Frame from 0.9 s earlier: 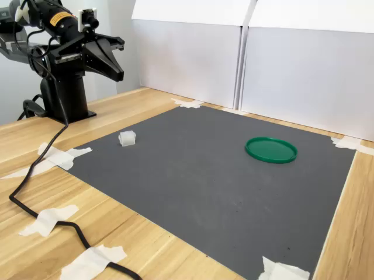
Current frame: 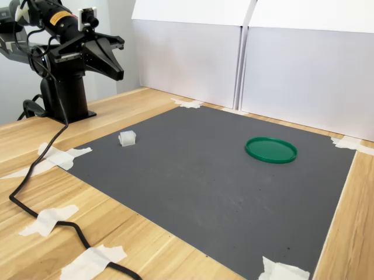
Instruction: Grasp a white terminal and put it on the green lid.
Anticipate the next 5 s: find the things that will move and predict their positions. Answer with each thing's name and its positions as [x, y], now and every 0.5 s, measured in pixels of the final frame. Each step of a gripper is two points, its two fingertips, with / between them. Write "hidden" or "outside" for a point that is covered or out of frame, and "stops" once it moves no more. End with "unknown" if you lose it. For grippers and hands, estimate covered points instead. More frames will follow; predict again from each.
gripper: [120, 78]/[120, 78] [116, 68]/[116, 68] [120, 47]/[120, 47] [118, 72]/[118, 72] [126, 75]/[126, 75] [124, 77]/[124, 77] [119, 79]/[118, 81] [124, 82]/[119, 87] [120, 96]/[115, 104] [119, 106]/[121, 116] [120, 121]/[127, 134]

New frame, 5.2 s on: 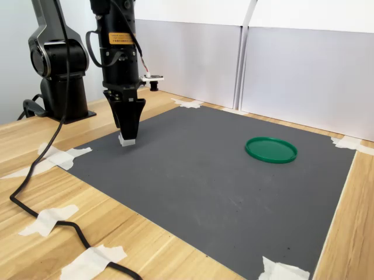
white terminal block: [127, 138] [127, 133] [126, 128] [126, 123] hidden hidden [264, 131] [265, 137] [264, 143] stops
gripper: [122, 126]/[130, 139] [123, 134]/[132, 149] [125, 138]/[129, 147] [125, 128]/[125, 130] [180, 83]/[181, 84] [250, 106]/[252, 108] [263, 133]/[266, 136] [260, 136]/[269, 143] [268, 100]/[284, 109] [228, 36]/[228, 36] [164, 49]/[164, 49]

